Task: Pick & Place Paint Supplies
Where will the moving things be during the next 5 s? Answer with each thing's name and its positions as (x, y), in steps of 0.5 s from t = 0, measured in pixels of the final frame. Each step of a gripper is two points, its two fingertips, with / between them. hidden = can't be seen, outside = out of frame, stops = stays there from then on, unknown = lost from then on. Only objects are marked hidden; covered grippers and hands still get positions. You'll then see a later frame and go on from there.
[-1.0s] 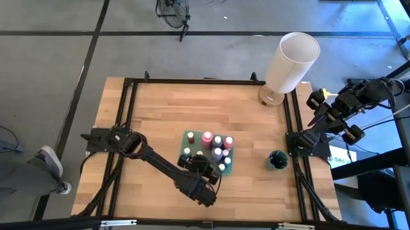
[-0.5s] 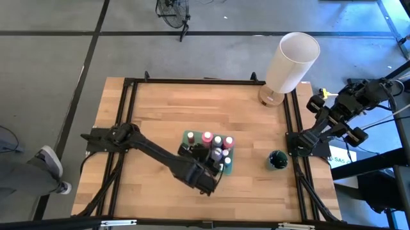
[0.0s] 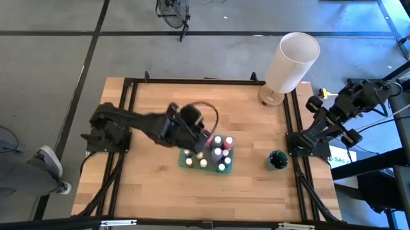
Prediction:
robot's left gripper: (197, 114)/(204, 120) (177, 82)/(178, 82) (166, 84)/(166, 84) (161, 92)/(161, 92) (161, 104)/(161, 104) (165, 115)/(165, 115) (166, 116)/(166, 116) (166, 118)/(166, 118) (166, 119)/(166, 119) (166, 120)/(166, 120) (165, 116)/(165, 116)
robot's right gripper: (313, 139)/(307, 133) (310, 105)/(310, 105) (305, 105)/(305, 105) (289, 115)/(289, 115) (272, 128)/(272, 128) (268, 128)/(268, 128) (262, 133)/(262, 133) (261, 134)/(261, 134) (260, 133)/(260, 133) (260, 127)/(260, 126) (260, 127)/(260, 126)

